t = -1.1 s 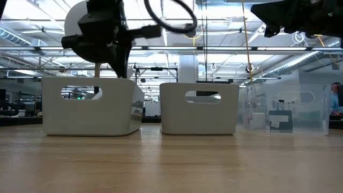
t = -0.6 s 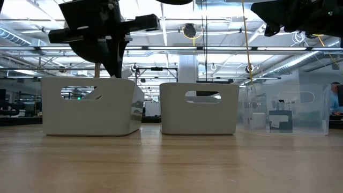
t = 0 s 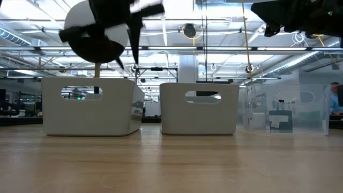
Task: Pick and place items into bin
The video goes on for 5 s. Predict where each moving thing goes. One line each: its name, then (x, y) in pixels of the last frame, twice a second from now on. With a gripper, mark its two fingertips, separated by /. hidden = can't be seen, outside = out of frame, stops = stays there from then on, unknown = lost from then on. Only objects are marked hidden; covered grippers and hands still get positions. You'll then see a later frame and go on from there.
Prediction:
robot's left gripper: (138, 65)/(125, 69) (93, 45)/(92, 45) (89, 22)/(89, 22) (81, 23)/(81, 23) (78, 35)/(78, 35) (71, 14)/(71, 14) (81, 24)/(81, 24) (84, 48)/(84, 48) (85, 53)/(85, 53) stops
robot's right gripper: (253, 18)/(253, 19) (251, 29)/(251, 29) (249, 42)/(249, 42) (255, 49)/(255, 49) (255, 61)/(255, 61) (255, 61)/(255, 61) (255, 58)/(255, 58) (254, 67)/(254, 67) stops

